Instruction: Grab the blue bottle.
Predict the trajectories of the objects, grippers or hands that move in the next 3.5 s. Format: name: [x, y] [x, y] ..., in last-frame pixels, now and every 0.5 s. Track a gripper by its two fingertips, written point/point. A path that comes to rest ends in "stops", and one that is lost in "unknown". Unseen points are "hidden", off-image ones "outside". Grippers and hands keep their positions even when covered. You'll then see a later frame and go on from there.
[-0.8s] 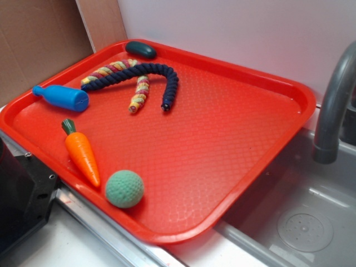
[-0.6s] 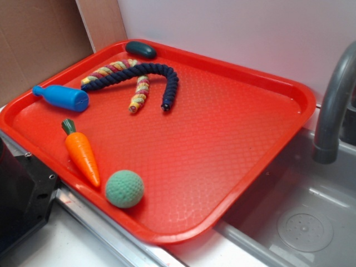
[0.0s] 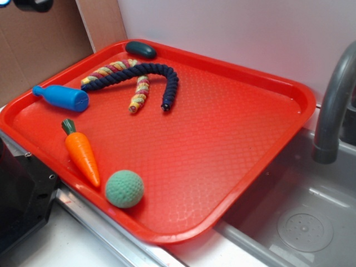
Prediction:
blue bottle: [63, 98] [63, 98] [63, 98] [63, 98] [63, 98] [67, 95] [68, 90] [64, 42]
robot's right gripper: [9, 8]/[44, 11] [13, 12]/[49, 14] [20, 40]/[62, 33] [27, 74]/[65, 58] [34, 91]/[66, 73] [47, 107]/[78, 91] [52, 105]/[77, 93] [48, 51]/[83, 46]

